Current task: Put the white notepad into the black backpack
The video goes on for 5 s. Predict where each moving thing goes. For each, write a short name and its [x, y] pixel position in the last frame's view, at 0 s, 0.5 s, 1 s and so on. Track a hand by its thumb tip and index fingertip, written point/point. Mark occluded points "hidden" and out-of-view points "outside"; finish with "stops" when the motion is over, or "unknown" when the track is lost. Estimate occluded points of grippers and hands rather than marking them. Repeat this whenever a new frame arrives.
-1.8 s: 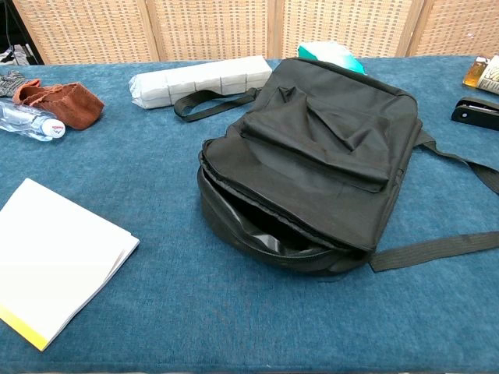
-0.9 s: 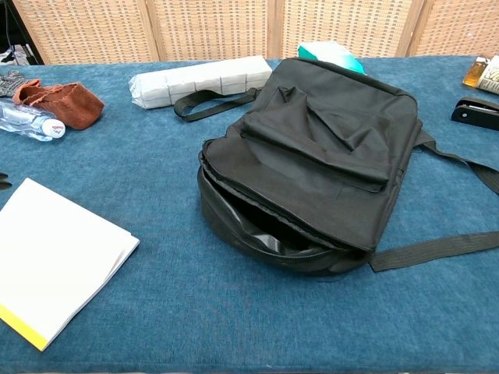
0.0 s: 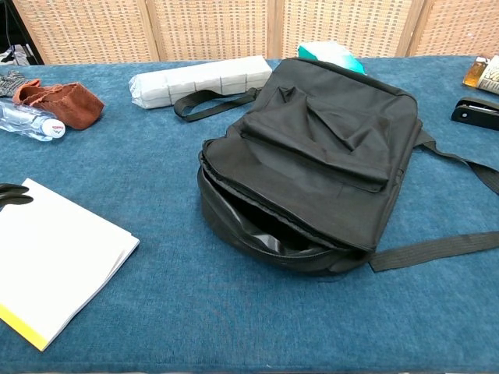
white notepad with yellow spine: [47, 260] [47, 260] [47, 260] [47, 260] [53, 253] [65, 235] [75, 237] [90, 231] [100, 213] [92, 185] [84, 137]
left robot hand: [0, 248]/[33, 199] [0, 247]/[41, 198] [0, 247]/[46, 200] [0, 247]/[49, 200] [0, 239]/[49, 193] [0, 232]/[53, 189] [6, 236]/[66, 199] [25, 235]/[81, 198] [36, 224]/[78, 206] [35, 191]/[66, 184] [27, 124]/[54, 117]

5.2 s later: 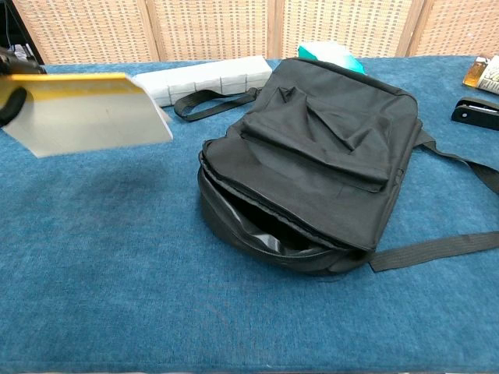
white notepad with yellow spine: [83, 112] [64, 65] [44, 40] [37, 36] [33, 37] [33, 37] [35, 39] [43, 43] [87, 53] [183, 85] [293, 133]
black backpack: [311, 167] [311, 167] [311, 167] [311, 167] [311, 167] [311, 167] [311, 168] [311, 167] [311, 166] [311, 162] [312, 157]
left robot hand: [23, 90]/[49, 84] [3, 39]/[25, 32] [0, 14]/[4, 5] outside outside outside outside outside [20, 21]/[41, 8] [98, 43]/[133, 36] [213, 82]/[249, 80]
right robot hand: outside [460, 190]/[415, 117] [363, 217]/[325, 136] [300, 227]/[270, 146] [273, 234]/[249, 152] [276, 238]/[255, 165] [286, 206]/[281, 170] [302, 182]/[301, 150] [317, 140]/[316, 101] [324, 98]/[325, 62] [329, 72]/[330, 38]

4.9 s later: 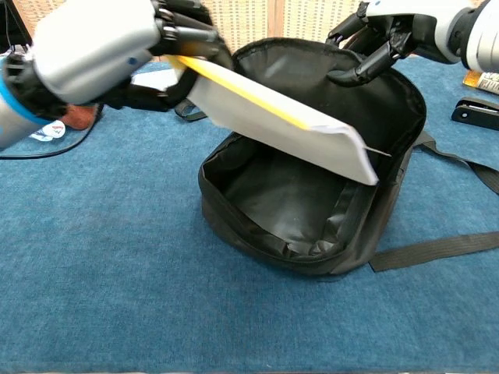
white notepad with yellow spine: [279, 122] [346, 177] [336, 202] [315, 186] [318, 180] [322, 179] [328, 171] [321, 183] [315, 184] [308, 176] [297, 172]
black backpack: [312, 158] [315, 151] [316, 149] [315, 149] [313, 149] [313, 146] [313, 144] [314, 144] [314, 144] [313, 144] [309, 141]
left robot hand: [195, 72]/[231, 69] [287, 125]/[320, 128] [285, 156]/[315, 156] [264, 151]/[287, 149] [268, 147]/[289, 145] [265, 156]/[287, 154] [270, 143]/[295, 143] [273, 148]/[291, 151] [272, 149]/[286, 152] [267, 142]/[300, 140] [245, 134]/[305, 108]
right robot hand: [327, 76]/[328, 42] [337, 57]/[339, 21] [345, 48]/[346, 12] [343, 50]/[345, 13] [331, 51]/[331, 14] [334, 35]/[339, 1] [336, 28]/[342, 0] [337, 23]/[343, 0] [326, 16]/[336, 0] [321, 13]/[334, 0] [337, 14]/[346, 0]

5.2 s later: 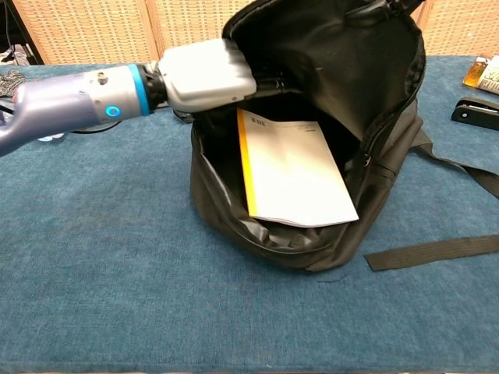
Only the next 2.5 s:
white notepad with yellow spine: [292, 171] [283, 172] stops
black backpack: [306, 139] [300, 140] [295, 151] [292, 157] stops
left robot hand: [232, 132]/[301, 90] [199, 108]/[267, 24] [131, 36]/[186, 2] [65, 9]/[105, 0] [26, 31]/[55, 0] outside
right robot hand: [345, 15]/[352, 0] [354, 43]/[358, 11] [338, 81]/[336, 48] [320, 180]/[267, 99] [381, 171]/[320, 86] [462, 64]/[468, 0]

